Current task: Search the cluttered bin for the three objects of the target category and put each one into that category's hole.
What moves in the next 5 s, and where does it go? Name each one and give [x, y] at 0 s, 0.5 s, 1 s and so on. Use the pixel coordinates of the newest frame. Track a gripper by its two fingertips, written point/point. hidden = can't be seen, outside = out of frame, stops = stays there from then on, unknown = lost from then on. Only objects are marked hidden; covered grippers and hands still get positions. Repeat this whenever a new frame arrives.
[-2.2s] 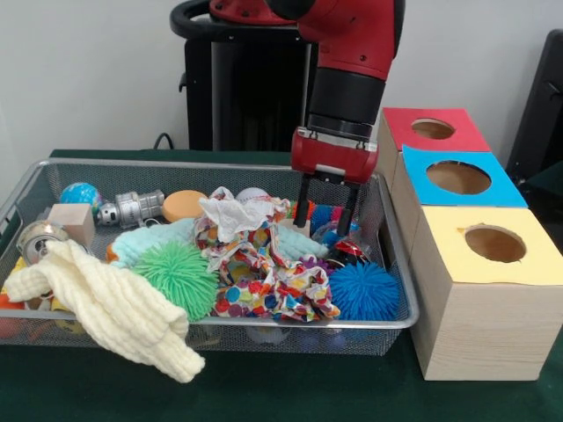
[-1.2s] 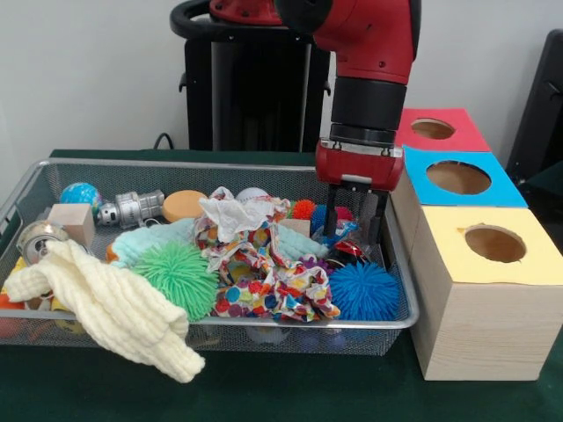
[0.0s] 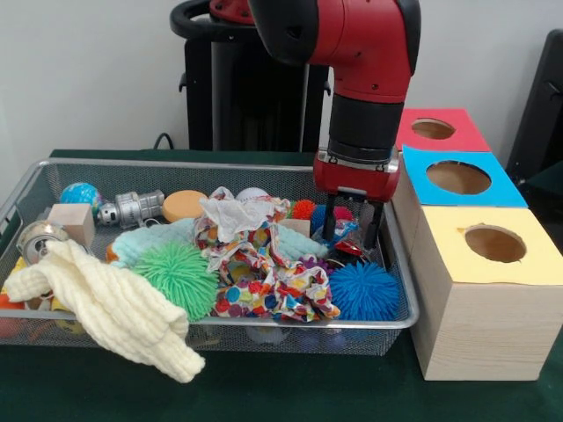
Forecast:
crushed clear plastic bottle with blue label: [345, 236] [341, 237] [341, 230] [341, 229] [340, 228] stops
gripper: [358, 245]/[327, 239] [342, 239]/[342, 239] [345, 232]/[345, 232] [347, 232]/[347, 232] [365, 234]/[336, 228] [363, 232]/[334, 226] [359, 228]/[330, 222] [357, 225]/[328, 218] [355, 223]/[327, 216] [361, 229]/[331, 224] [357, 235]/[327, 230]

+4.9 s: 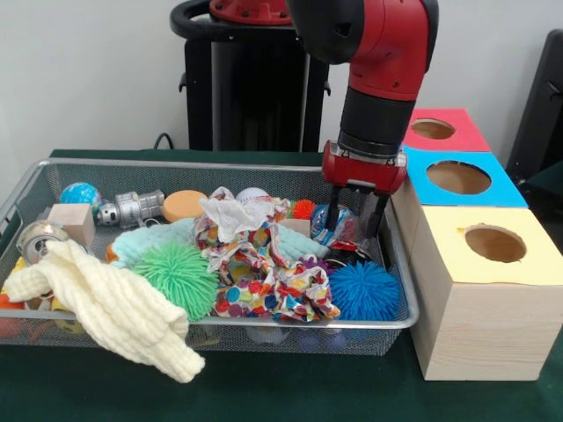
gripper: [359, 234]/[329, 229] [345, 236]/[316, 231] [322, 233]/[292, 227] [315, 229]/[286, 223] [313, 228]/[284, 222] [317, 221]/[289, 215] [334, 212]/[306, 207] [357, 207]/[330, 203] [349, 206]/[322, 201] [346, 206]/[319, 201] [344, 211]/[317, 207]

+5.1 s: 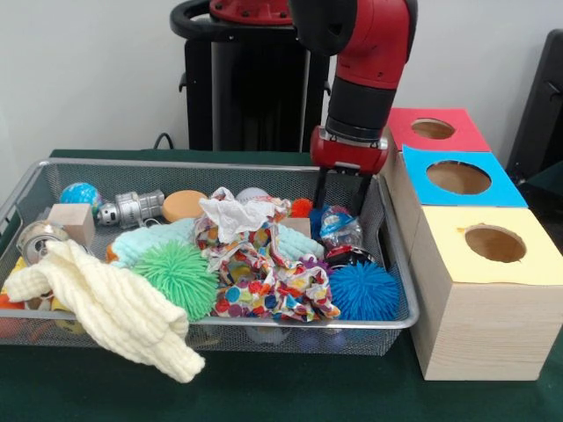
crushed clear plastic bottle with blue label: [340, 229] [334, 237] [331, 240] [341, 234] [345, 231] [363, 231] [365, 239] [363, 238] [362, 230] stops
multicolored cluster of spiky balls: [317, 215] [310, 215] [306, 215] [307, 220] [308, 221] [325, 218] [347, 214] [347, 218] [340, 235] stops
gripper: [344, 212]/[317, 208] [329, 221]/[302, 217] [320, 225]/[306, 223] [314, 229]/[314, 229] [317, 226]/[317, 226] [335, 205]/[335, 205] [347, 187]/[347, 187] [361, 184]/[336, 182] [372, 184]/[340, 182] stops

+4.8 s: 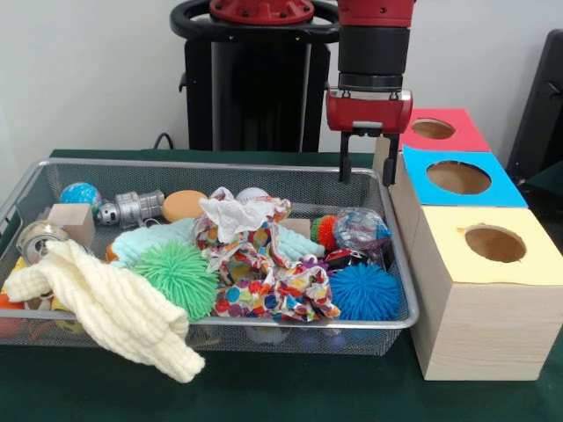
gripper: [376, 183]/[345, 181] [368, 175]/[337, 170] [375, 151]/[346, 143] [359, 138]/[336, 127] [349, 144]/[329, 132] [335, 163]/[317, 151] [330, 168]/[314, 154] [335, 169]/[319, 155] [337, 170]/[322, 156] [339, 173]/[324, 159] [338, 162]/[323, 147]

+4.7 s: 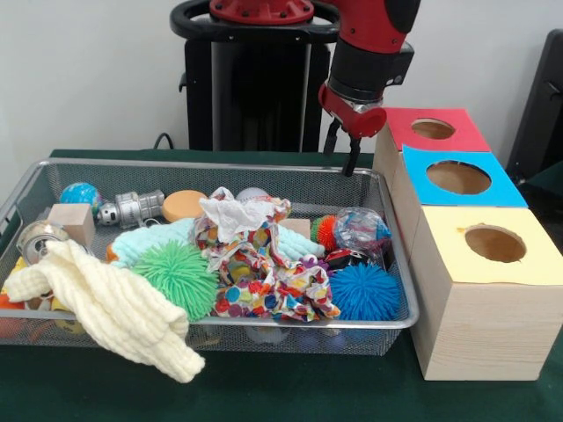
gripper: [339, 167]/[324, 152] [337, 158]/[322, 143] [334, 165]/[319, 149] [337, 180]/[321, 164] [363, 188]/[343, 174] [378, 194]/[356, 179] [371, 203]/[350, 187] [367, 207]/[346, 191] [365, 208]/[345, 192] [365, 208]/[345, 192] [370, 208]/[352, 192]

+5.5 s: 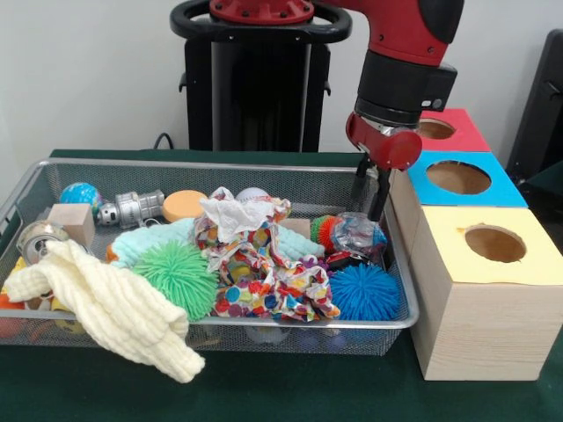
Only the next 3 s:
crushed clear plastic bottle with blue label: [358, 234] [358, 234] [356, 233] [352, 230] [347, 223] [333, 221] [331, 217]
gripper: [366, 212]/[351, 198] [366, 218]/[354, 204] [366, 227]/[353, 213] [365, 228]/[353, 213] [355, 209]/[354, 207] [340, 206]/[339, 204] [337, 198]/[336, 196]

